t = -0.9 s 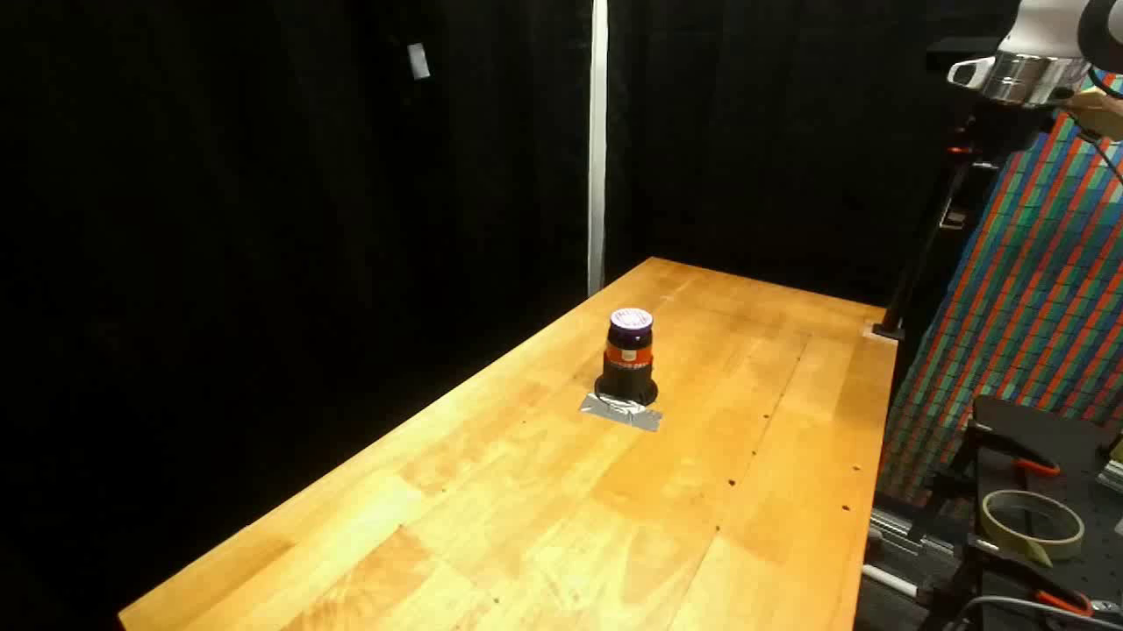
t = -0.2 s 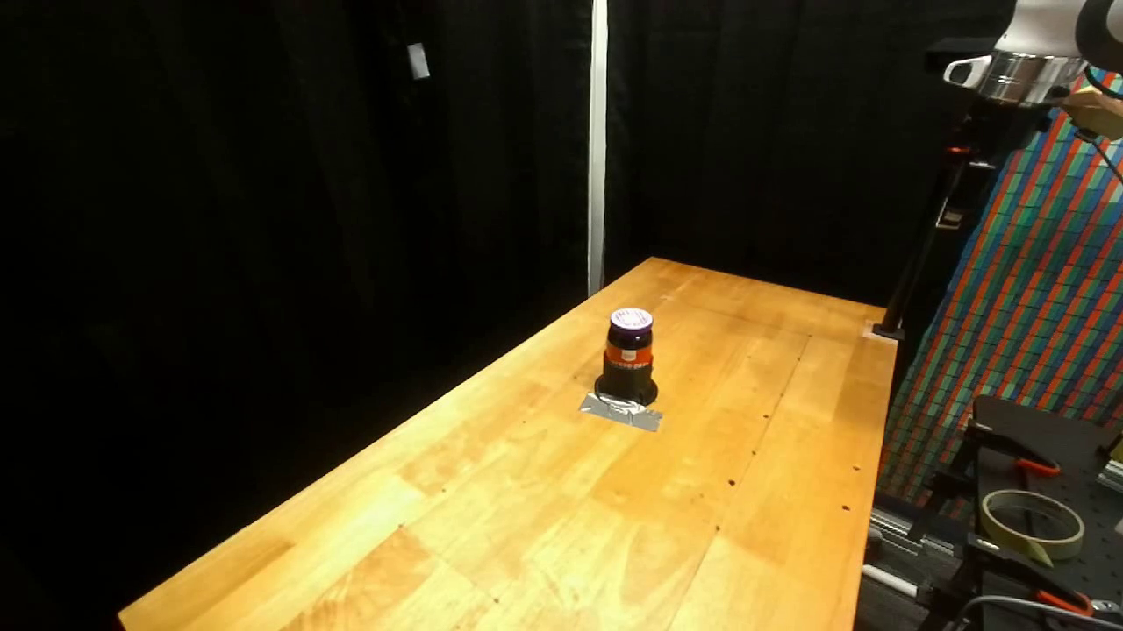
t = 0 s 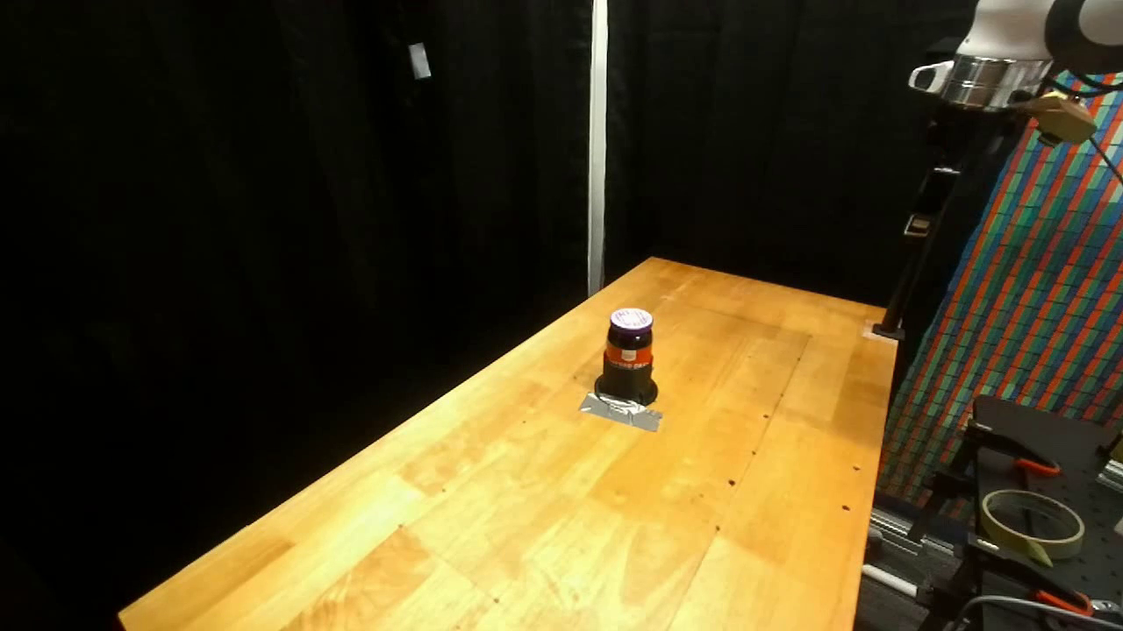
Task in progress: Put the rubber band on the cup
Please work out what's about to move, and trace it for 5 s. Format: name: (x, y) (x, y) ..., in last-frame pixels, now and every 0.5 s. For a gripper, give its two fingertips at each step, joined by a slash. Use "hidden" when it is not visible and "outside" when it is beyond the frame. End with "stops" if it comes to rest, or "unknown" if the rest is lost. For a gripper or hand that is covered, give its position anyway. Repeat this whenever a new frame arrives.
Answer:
rubber band: (919, 226) (808, 243) (716, 268) (662, 293) (620, 311) (610, 318) (610, 323) (619, 326) (631, 329) (639, 331) (646, 334)
gripper: (924, 218)/(916, 240) (820, 231)/(807, 256) (727, 252)/(713, 277) (668, 282)/(654, 307) (632, 295)/(614, 319) (621, 303)/(601, 326) (620, 310)/(600, 333) (631, 312)/(608, 334) (664, 319)/(642, 343) (679, 321)/(661, 344) (686, 334)/(674, 354)

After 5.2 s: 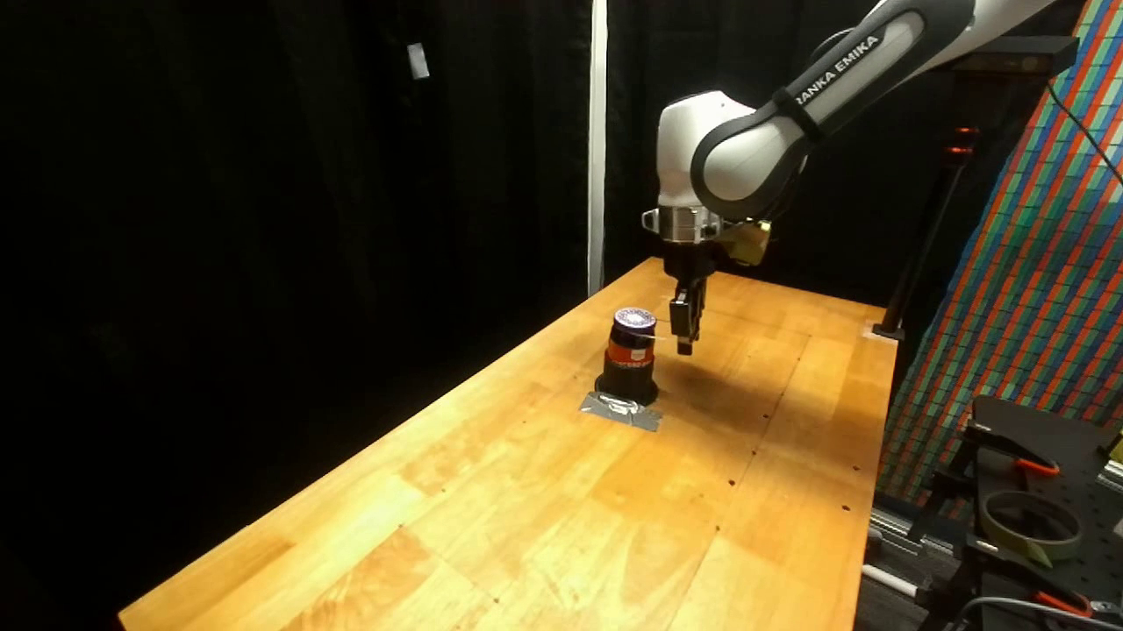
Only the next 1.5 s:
gripper: (693, 338)/(686, 353) (687, 346)/(686, 348) (672, 338)/(670, 340) (662, 307)/(660, 309)

